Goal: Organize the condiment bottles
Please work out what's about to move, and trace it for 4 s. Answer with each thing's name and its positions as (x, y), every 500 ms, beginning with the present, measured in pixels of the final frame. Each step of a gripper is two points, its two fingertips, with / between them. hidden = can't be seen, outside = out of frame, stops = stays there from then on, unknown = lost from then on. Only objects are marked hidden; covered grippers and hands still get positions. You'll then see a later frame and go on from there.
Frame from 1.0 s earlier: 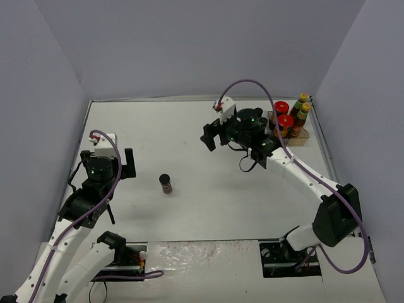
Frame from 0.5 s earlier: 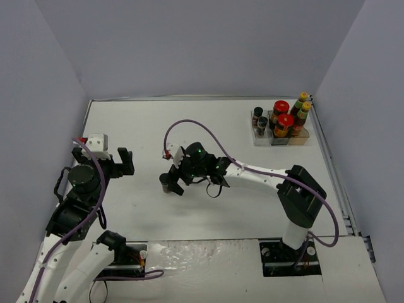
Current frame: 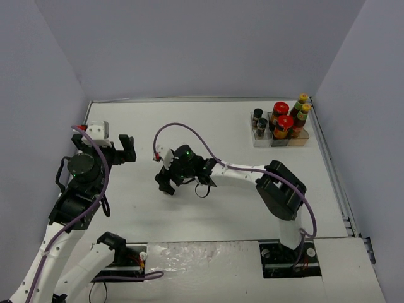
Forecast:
black-capped spice jar: (165, 184) (177, 174) (220, 151) (266, 126) (262, 128) (261, 131) stops
left gripper: (76, 136)/(122, 135) (80, 124)/(127, 122) (76, 123)/(123, 120) (72, 122)/(119, 117) (72, 122)/(119, 117) (72, 123)/(119, 117) (70, 124)/(118, 118) (73, 126)/(121, 121) (72, 137)/(119, 133)
right gripper: (171, 193)/(158, 179) (182, 180)/(169, 163) (221, 156)/(216, 139) (264, 130)/(266, 112) (261, 132)/(262, 114) (258, 136)/(261, 118) (260, 133)/(267, 107) (286, 148)/(293, 124) (297, 178)/(303, 156)

